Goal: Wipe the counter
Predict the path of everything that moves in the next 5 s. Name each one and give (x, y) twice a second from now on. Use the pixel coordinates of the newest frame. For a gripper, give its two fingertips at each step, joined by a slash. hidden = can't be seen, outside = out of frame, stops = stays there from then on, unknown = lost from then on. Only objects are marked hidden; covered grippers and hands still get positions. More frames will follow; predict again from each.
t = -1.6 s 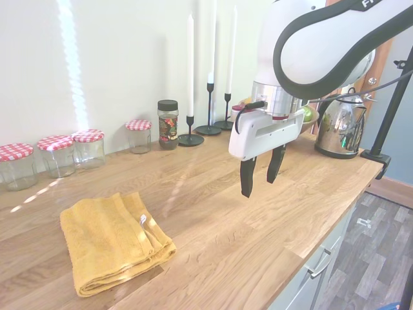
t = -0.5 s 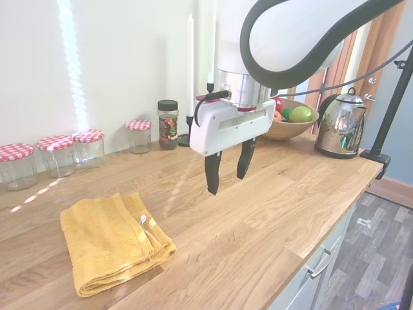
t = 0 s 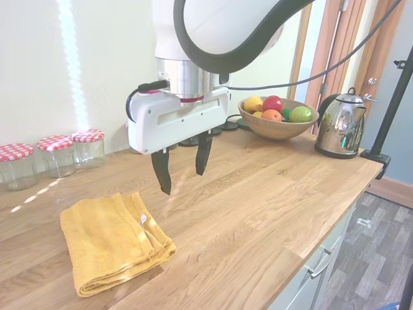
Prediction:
folded yellow towel: (114, 242) (114, 242) (114, 242) (114, 242) (115, 242) (124, 233) (134, 224) (143, 218) (157, 209) (189, 190) (220, 177)
robot gripper: (167, 194)/(200, 175) (148, 208)/(181, 186) (129, 221)/(162, 197) (110, 234)/(143, 209) (112, 234)/(145, 208) (122, 225)/(143, 207) (133, 217)/(141, 205) (142, 211)/(145, 202) (156, 203)/(159, 195) (187, 186)/(190, 178) (217, 174)/(222, 166)

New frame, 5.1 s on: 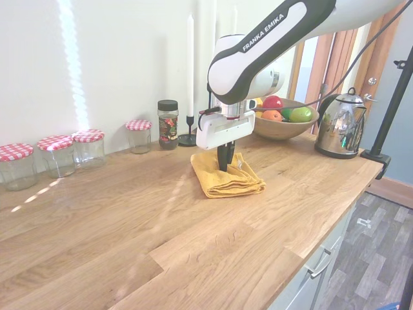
folded yellow towel: (226, 175) (241, 172) (253, 169) (259, 168) (265, 167) (266, 168) (252, 174) (224, 184) (197, 195) (172, 206) (151, 219)
robot gripper: (223, 172)/(228, 164) (239, 169)/(245, 162) (252, 167)/(259, 160) (257, 166)/(264, 160) (263, 165)/(270, 159) (264, 165)/(271, 159) (249, 170)/(255, 163) (222, 180)/(227, 172) (194, 189)/(199, 180) (169, 200)/(174, 190) (147, 212)/(151, 202)

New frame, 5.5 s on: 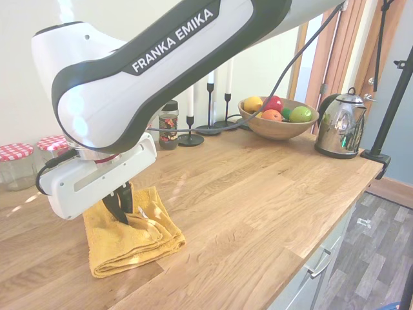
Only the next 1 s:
folded yellow towel: (130, 231) (136, 232) (140, 232)
robot gripper: (126, 224)/(128, 214) (134, 225)/(146, 212) (138, 225)/(156, 210)

